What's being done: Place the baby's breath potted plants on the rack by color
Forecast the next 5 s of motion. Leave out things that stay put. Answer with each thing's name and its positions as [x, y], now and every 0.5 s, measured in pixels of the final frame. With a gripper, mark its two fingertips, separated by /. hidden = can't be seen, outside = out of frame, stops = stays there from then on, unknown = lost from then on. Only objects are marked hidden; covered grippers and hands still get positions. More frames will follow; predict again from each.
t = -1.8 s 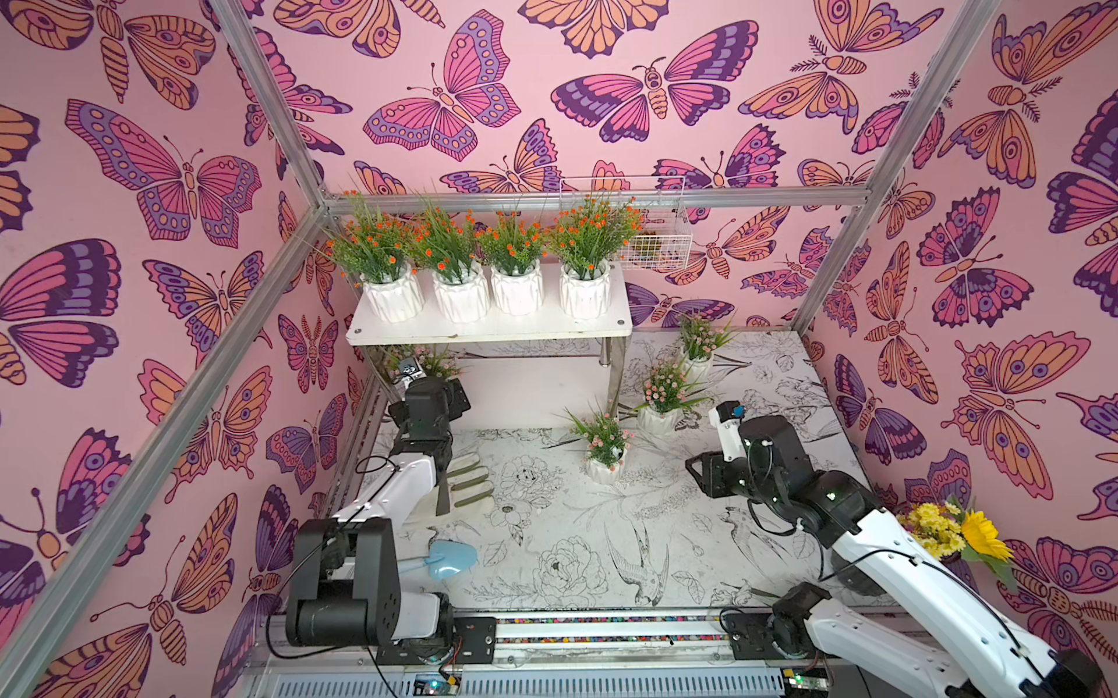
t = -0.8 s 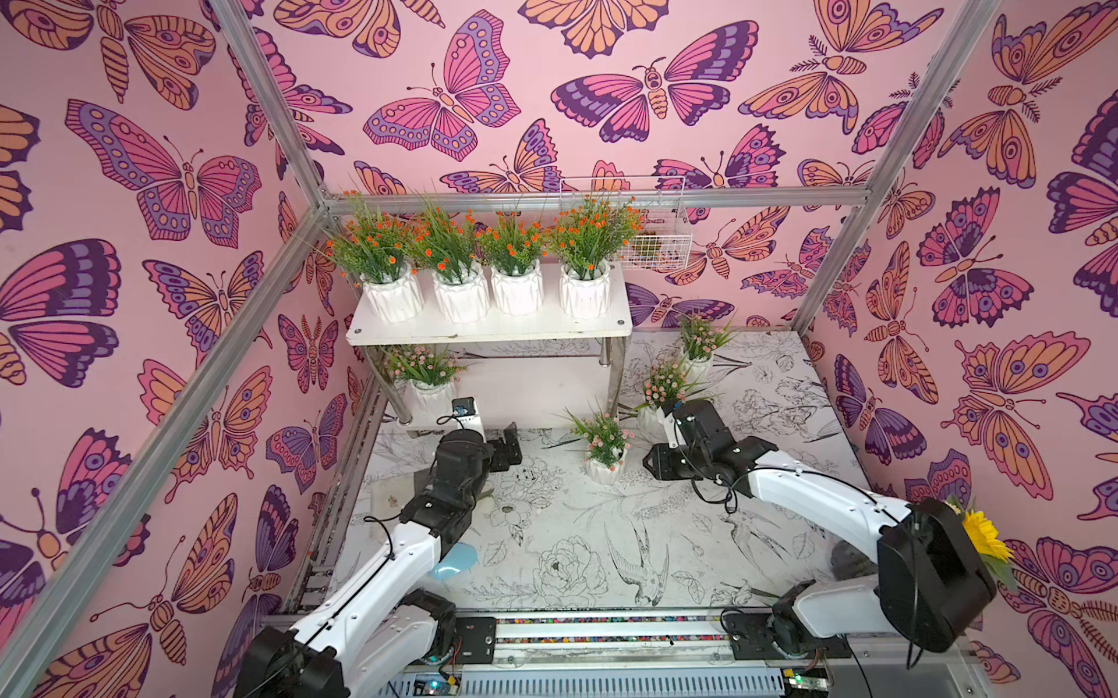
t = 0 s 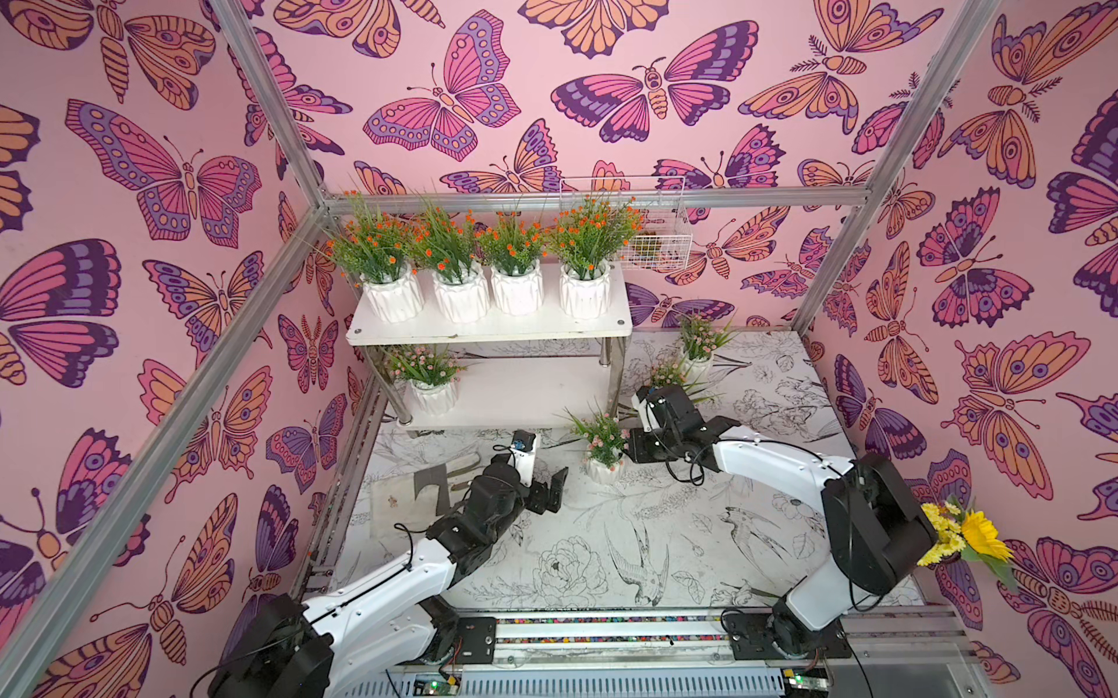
pink baby's breath in white pot: [603, 450] [603, 450] [604, 454] [597, 464] [587, 476] [583, 482] [582, 482] [580, 482] [585, 480] [568, 462] [546, 440]
robot's left gripper: [524, 454]/[565, 469] [533, 461]/[573, 481] [544, 466]/[579, 489] [554, 470]/[587, 500] [561, 472]/[593, 502] [566, 473]/[596, 504] [569, 472]/[598, 504] [569, 473]/[597, 502] [575, 472]/[603, 497] [555, 463]/[588, 482] [533, 434]/[570, 446]
robot's right gripper: [622, 448]/[630, 448] [618, 446]/[623, 446] [621, 449]/[623, 449] [611, 458]/[613, 457] [598, 471]/[600, 470] [594, 474]/[596, 473] [589, 478]/[591, 477] [589, 477]/[591, 476] [594, 473]/[596, 472] [615, 458]/[619, 457] [636, 460]/[641, 459]

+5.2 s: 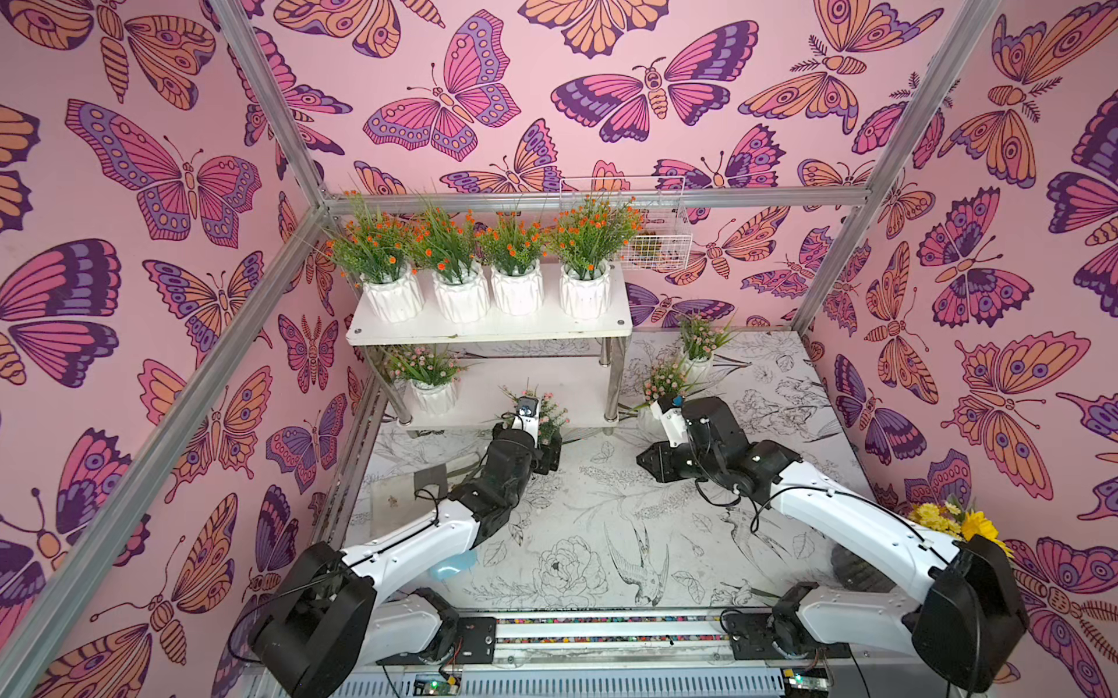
pink baby's breath in white pot: [536, 429] [498, 403] [486, 386] [484, 375] stops
robot's left gripper: [518, 420]/[556, 429] [481, 403]/[518, 403] [471, 386]/[507, 382] [469, 376]/[504, 371] [469, 377]/[504, 371] [462, 380]/[504, 372] [480, 399]/[525, 395] [521, 427]/[565, 433] [543, 444]/[586, 459] stops
robot's right gripper: [637, 460]/[642, 459] [642, 460]/[647, 459] [645, 463]/[650, 463] [645, 464]/[651, 463] [647, 465]/[653, 464] [655, 461]/[662, 461] [675, 445]/[683, 446] [695, 439]/[704, 441] [681, 422]/[687, 424] [677, 408]/[682, 410] [673, 402]/[678, 404]

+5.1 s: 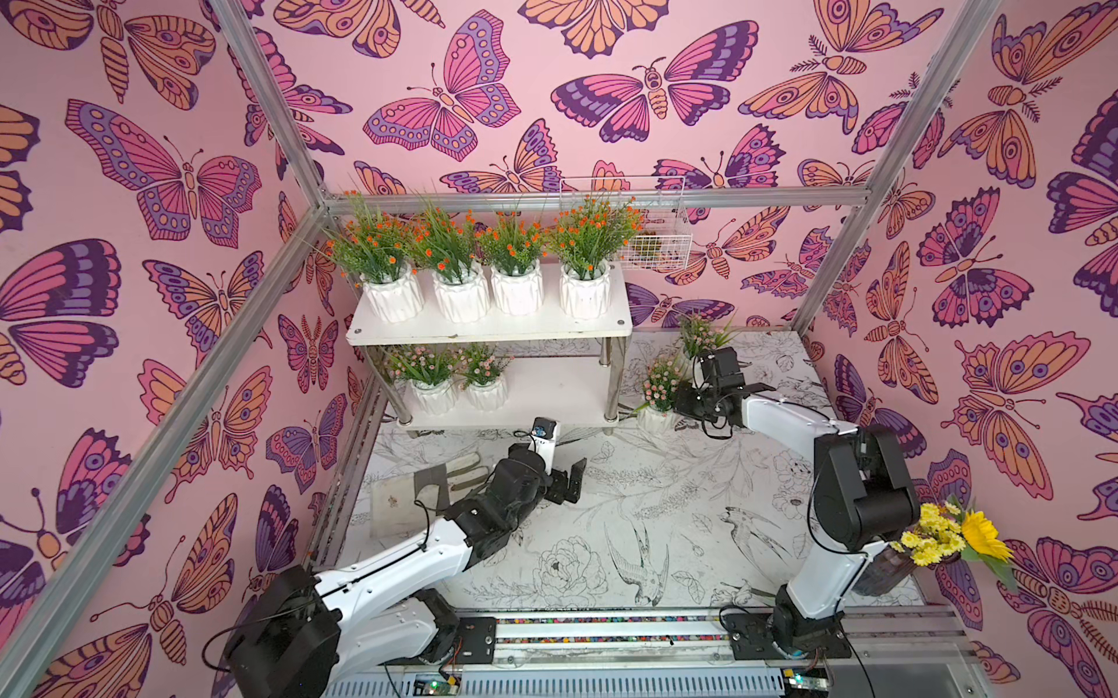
pink baby's breath in white pot: [660, 398] [660, 405] [654, 421] [637, 447] [621, 462] [615, 467] [611, 471] [608, 475] [608, 474] [604, 471] [592, 463]
robot's left gripper: [541, 446]/[584, 461] [550, 448]/[591, 466] [556, 449]/[596, 470] [574, 460]/[608, 490] [585, 464]/[617, 496] [594, 463]/[624, 496] [598, 462]/[628, 494] [597, 461]/[628, 493] [602, 463]/[627, 490] [600, 459]/[627, 485] [582, 458]/[612, 481]
robot's right gripper: [672, 402]/[676, 404] [671, 400]/[674, 400] [678, 425]/[680, 426] [656, 448]/[658, 449] [636, 462]/[638, 462] [625, 470]/[627, 470] [620, 470]/[622, 470] [618, 470]/[620, 470] [617, 469]/[619, 469] [618, 464]/[619, 463] [628, 451]/[633, 451]

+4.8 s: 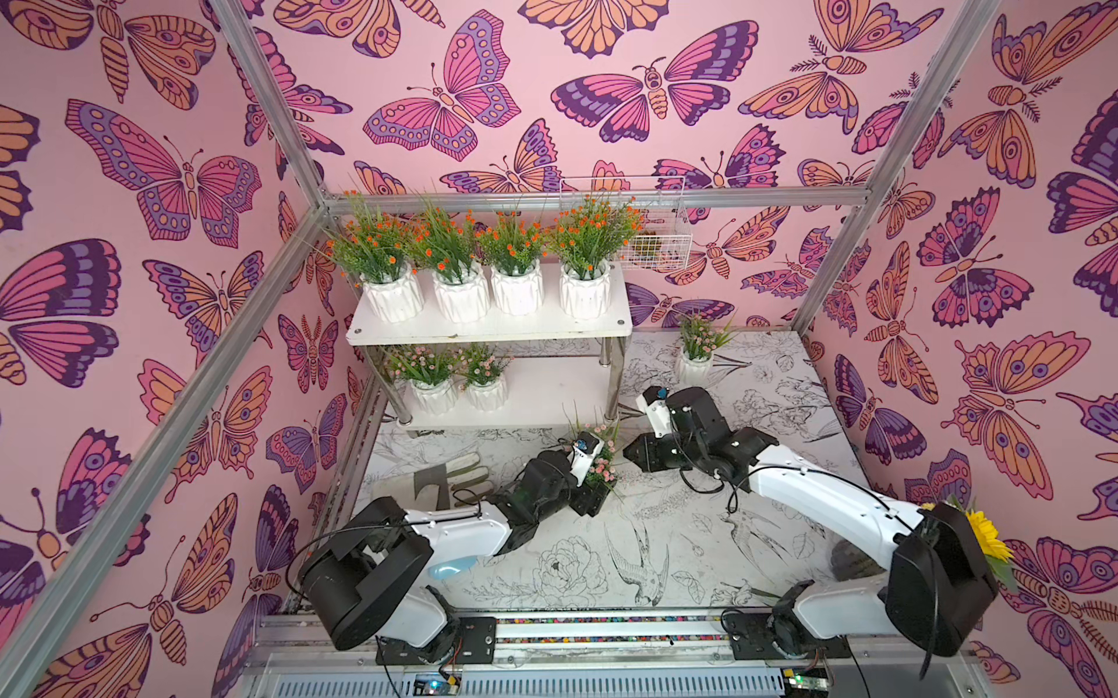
pink baby's breath in white pot: [596, 466] [587, 459] [563, 422] [550, 399] [544, 388] [538, 376] stops
robot's left gripper: [586, 459]/[615, 482] [573, 453]/[604, 474] [553, 414]/[587, 429] [529, 390]/[563, 399] [526, 372]/[560, 378] [523, 365]/[557, 369] [517, 364]/[558, 368] [519, 374]/[561, 380] [531, 401]/[575, 411] [549, 431]/[592, 449] [568, 447]/[609, 470]
robot's right gripper: [624, 453]/[628, 453] [645, 452]/[650, 452] [650, 458]/[656, 458] [653, 461]/[659, 460] [654, 464]/[660, 464] [656, 466]/[661, 466] [656, 465]/[662, 465] [665, 456]/[672, 456] [693, 432]/[702, 435] [717, 384]/[728, 389] [711, 365]/[719, 370]

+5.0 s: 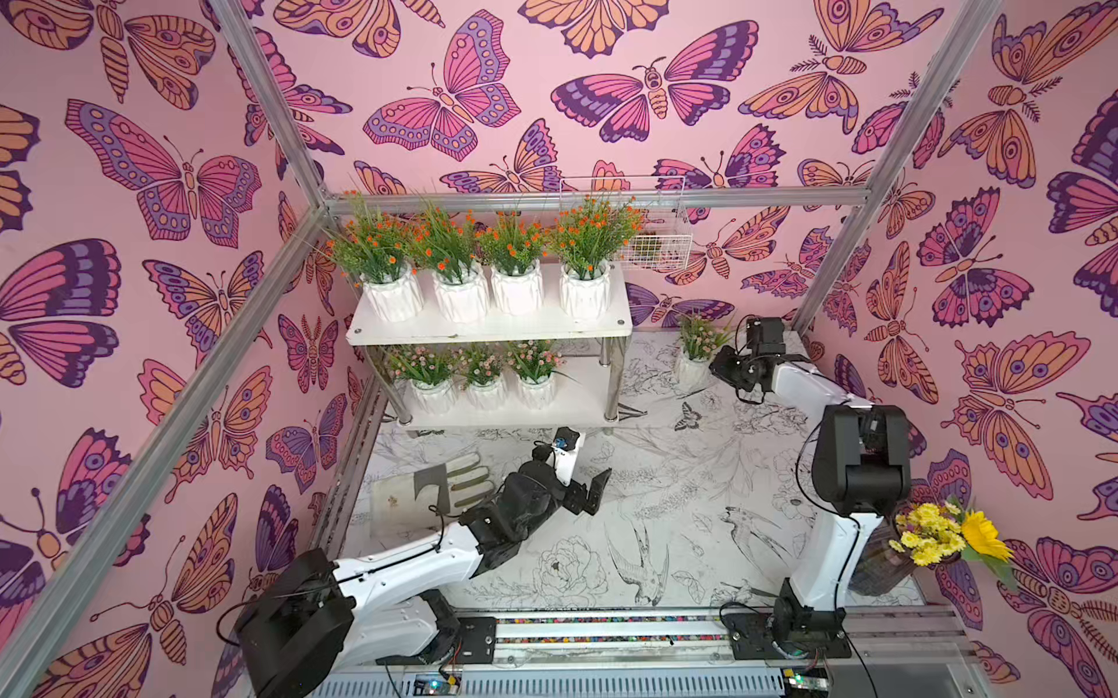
pink baby's breath in white pot: [697, 351] [696, 351] [695, 351] [693, 351] [693, 352] [691, 366] [687, 402] [664, 441] [642, 461] [631, 468] [628, 473]
robot's left gripper: [568, 447]/[609, 470] [569, 451]/[610, 475] [570, 452]/[611, 476] [570, 453]/[610, 477] [570, 453]/[610, 477] [570, 453]/[610, 477] [570, 453]/[610, 477] [578, 459]/[616, 486] [597, 470]/[630, 500] [607, 474]/[640, 505] [609, 472]/[642, 502]
robot's right gripper: [711, 365]/[719, 370] [710, 356]/[716, 359] [708, 357]/[714, 360] [706, 356]/[711, 359] [708, 355]/[710, 356] [705, 367]/[707, 368] [703, 406]/[705, 407] [682, 438]/[684, 439] [656, 462]/[658, 462] [643, 469]/[645, 469] [640, 474]/[642, 474]

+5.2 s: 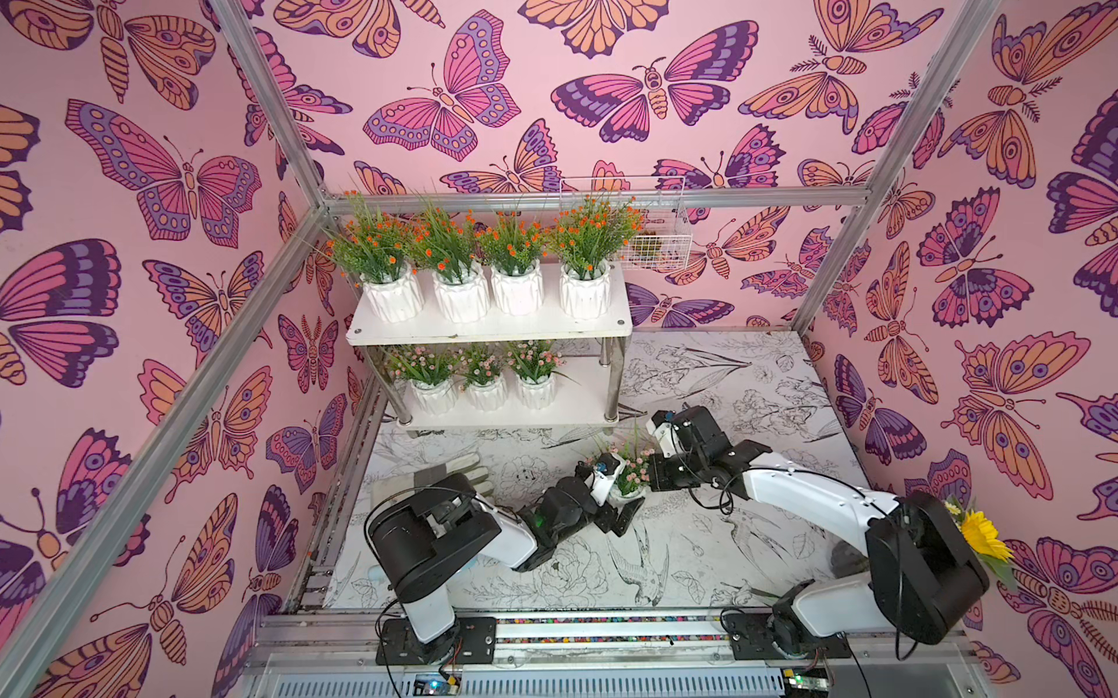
pink baby's breath in white pot: [627, 475] [620, 478] [620, 478] [620, 478] [610, 468] [597, 452] [587, 423] [584, 399] [588, 384] [590, 376] [587, 370]
robot's left gripper: [610, 469]/[643, 500] [614, 467]/[646, 496] [617, 467]/[645, 493] [612, 465]/[641, 490] [596, 458]/[627, 481] [584, 441]/[617, 460] [571, 416]/[604, 432] [568, 392]/[602, 405] [573, 382]/[606, 394] [572, 372]/[605, 382] [571, 360]/[604, 369]
robot's right gripper: [638, 477]/[640, 477] [635, 479]/[637, 479] [635, 477]/[639, 477] [656, 459]/[672, 458] [669, 462]/[686, 463] [669, 465]/[686, 465] stops

